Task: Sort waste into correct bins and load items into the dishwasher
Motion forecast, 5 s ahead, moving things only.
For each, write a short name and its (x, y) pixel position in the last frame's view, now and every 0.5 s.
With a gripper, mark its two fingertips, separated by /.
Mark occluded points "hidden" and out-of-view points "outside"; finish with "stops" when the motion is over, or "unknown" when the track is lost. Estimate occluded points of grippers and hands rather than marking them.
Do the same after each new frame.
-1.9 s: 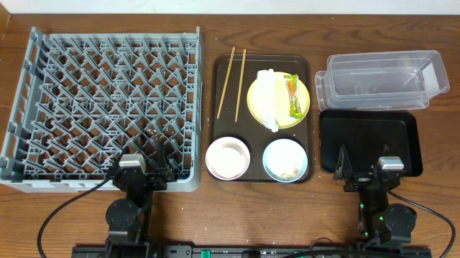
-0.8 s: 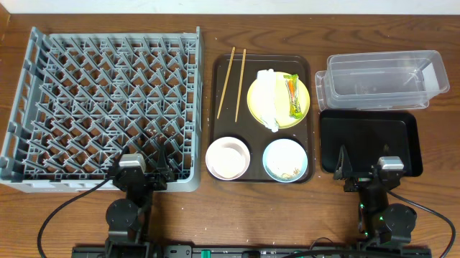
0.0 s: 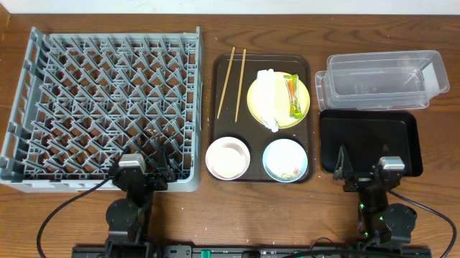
white paper napkin: (267, 100) (267, 100) (267, 100) (267, 100) (267, 100) (273, 91) (304, 70) (368, 88) (366, 90) stops
green and orange snack wrapper: (293, 96) (293, 96) (293, 96) (293, 96) (293, 96) (293, 96) (293, 96) (293, 96) (293, 96) (293, 96) (310, 93)
robot's left gripper: (131, 147)/(164, 146) (142, 137)/(175, 144) (144, 114)/(178, 115) (167, 116)/(199, 116) (172, 125)/(202, 124) (173, 128)/(203, 126) stops
robot's right gripper: (343, 146)/(382, 146) (328, 149)/(365, 139) (331, 123)/(365, 122) (303, 82)/(329, 84) (256, 95)/(283, 90) (271, 106)/(272, 106) (315, 69)/(315, 69) (364, 79)/(369, 90) (300, 75)/(317, 79) (285, 95)/(297, 96) (301, 83)/(301, 83)

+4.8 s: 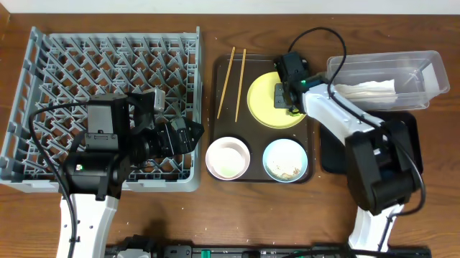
green and orange snack wrapper: (293, 96) (336, 89) (369, 84) hidden (365, 79) stops
white cup: (228, 160) (228, 160) (228, 160) (228, 160) (230, 155) (239, 133) (243, 119) (232, 133) (227, 131) (218, 127) (178, 126)
robot's left gripper: (173, 130)/(203, 127) (173, 130)/(203, 127) (173, 132)/(203, 131) (148, 130)/(184, 130) (123, 151)/(163, 142) (144, 139)/(178, 136) (197, 122)/(217, 132) (222, 131)/(227, 148) (225, 135)/(229, 149) (223, 128)/(229, 141) (170, 135)/(190, 130)
robot's right gripper: (291, 96)/(291, 96) (361, 74)/(361, 74) (360, 56)/(375, 75) (272, 109)/(290, 107) (232, 159)/(245, 152) (250, 139)/(250, 139) (251, 112)/(251, 112) (234, 121)/(234, 121) (229, 119)/(229, 119) (230, 121)/(230, 116) (262, 115)/(279, 105)

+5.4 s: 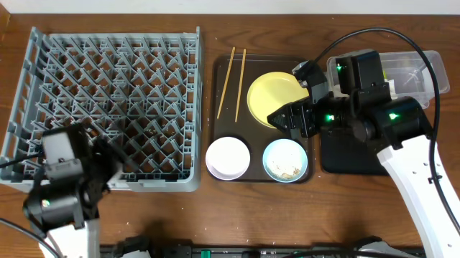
light blue bowl: (285, 161) (285, 161) (285, 161) (285, 161) (291, 146) (298, 132) (315, 128) (334, 127) (354, 126) (354, 129) (355, 131)
rice food scraps: (285, 163) (285, 163) (285, 163) (285, 163) (292, 149) (299, 135) (316, 138) (335, 145) (354, 152) stops
robot's left gripper: (89, 173)/(113, 151) (79, 165)/(98, 142) (106, 150)/(129, 133) (155, 147)/(184, 147) (157, 150)/(186, 152) stops
robot's right gripper: (269, 119)/(290, 110) (270, 120)/(291, 112) (273, 119)/(294, 113) (265, 152)/(279, 152) (265, 153)/(265, 153) (273, 134)/(273, 134) (323, 115)/(323, 115) (353, 125)/(353, 125) (354, 123)/(354, 123) stops

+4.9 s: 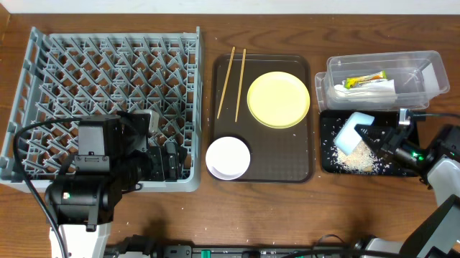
light blue bowl: (354, 133) (360, 127) (311, 135) (289, 150) (282, 153) stops
wooden chopstick: (240, 85) (240, 85) (240, 85) (240, 85) (240, 85) (240, 85) (240, 85) (239, 85) (232, 79) (192, 90) (189, 102)
robot's left gripper: (157, 149)/(186, 151) (157, 148)/(186, 150) (157, 146)/(186, 148) (158, 129)/(184, 132) (186, 95)/(214, 102) (225, 71)/(242, 77) (232, 80)/(244, 84) (239, 85)/(240, 86) (230, 78)/(232, 79) (189, 92)/(191, 92) (183, 97)/(192, 98)
robot's right gripper: (357, 126)/(357, 126) (360, 122)/(360, 122) (298, 140)/(298, 140) (267, 167)/(276, 164) (284, 126)/(309, 124) (306, 119)/(332, 123) (305, 121)/(331, 126) stops

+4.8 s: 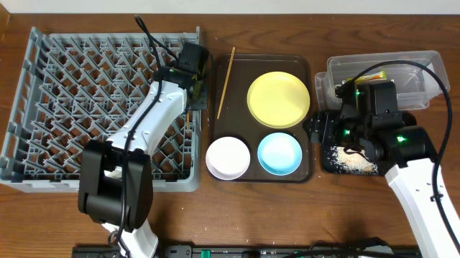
white cup: (110, 165) (110, 165) (110, 165) (110, 165) (110, 165) (103, 166) (90, 167) (78, 169) stops
light blue bowl: (280, 153) (280, 153) (280, 153) (280, 153) (280, 153) (280, 153) (280, 153) (280, 154) (284, 155) (288, 156) (290, 156)
wooden chopstick: (190, 95) (187, 113) (186, 117) (186, 117) (186, 117) (180, 117) (172, 118) hidden hidden (156, 118) (156, 118)
wooden chopstick: (226, 83) (226, 83) (226, 83) (215, 82) (208, 81) (208, 81) (208, 81) (209, 81) (213, 83) (217, 85) (214, 86)
grey dishwasher rack: (106, 111) (106, 111) (106, 111) (106, 111) (106, 111) (100, 112) (88, 114) (75, 116) stops
brown serving tray: (262, 118) (262, 118) (262, 118) (262, 118) (262, 118) (262, 118) (262, 118) (263, 118) (267, 119) (271, 120) (272, 120)
yellow plate: (278, 100) (278, 100) (278, 100) (278, 100) (278, 100) (278, 100) (278, 100) (279, 100) (283, 101) (287, 101) (288, 102)
pale pink bowl: (228, 158) (228, 158) (228, 158) (228, 158) (228, 158) (228, 158) (228, 158) (229, 158) (232, 159) (236, 160) (237, 160)
robot's left gripper: (187, 99)/(190, 99) (190, 75)/(204, 76) (228, 74)/(239, 79) (229, 85)/(237, 90) (227, 72)/(241, 80) (205, 75)/(207, 76) (181, 77)/(183, 78) (207, 88)/(208, 88) (207, 99)/(208, 99) (218, 103)/(219, 103) (200, 103)/(204, 104)

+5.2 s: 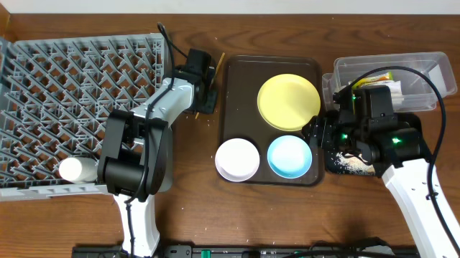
white cup: (78, 169) (78, 169) (78, 169) (78, 169) hidden (81, 169) (91, 169) (107, 167) stops
wooden chopstick: (156, 118) (156, 118) (156, 118) (156, 118) (157, 117) (157, 117) (168, 118) (185, 121) stops
wooden chopstick: (210, 85) (210, 89) (194, 70) (147, 72) (158, 90) (160, 90) (170, 93) (187, 96) (191, 97) stops
grey dishwasher rack: (75, 116) (75, 116) (75, 116) (75, 116) (77, 117) (77, 117) (88, 115) (106, 112) (111, 112) stops
robot's left gripper: (200, 103)/(208, 105) (203, 108)/(204, 109) (190, 94)/(191, 94) (150, 94)/(152, 94) (150, 106)/(162, 106) (156, 97)/(167, 97) (172, 108)/(174, 108) (199, 115)/(201, 115) (189, 116)/(208, 119) (215, 101)/(236, 108) (265, 126)/(280, 136)
robot's right gripper: (304, 130)/(329, 134) (304, 130)/(329, 134) (304, 130)/(329, 134) (304, 130)/(329, 134) (304, 130)/(330, 135) (304, 130)/(330, 135) (304, 130)/(330, 135) (304, 130)/(330, 135) (303, 130)/(330, 134) (305, 130)/(330, 134) (392, 129)/(419, 157)

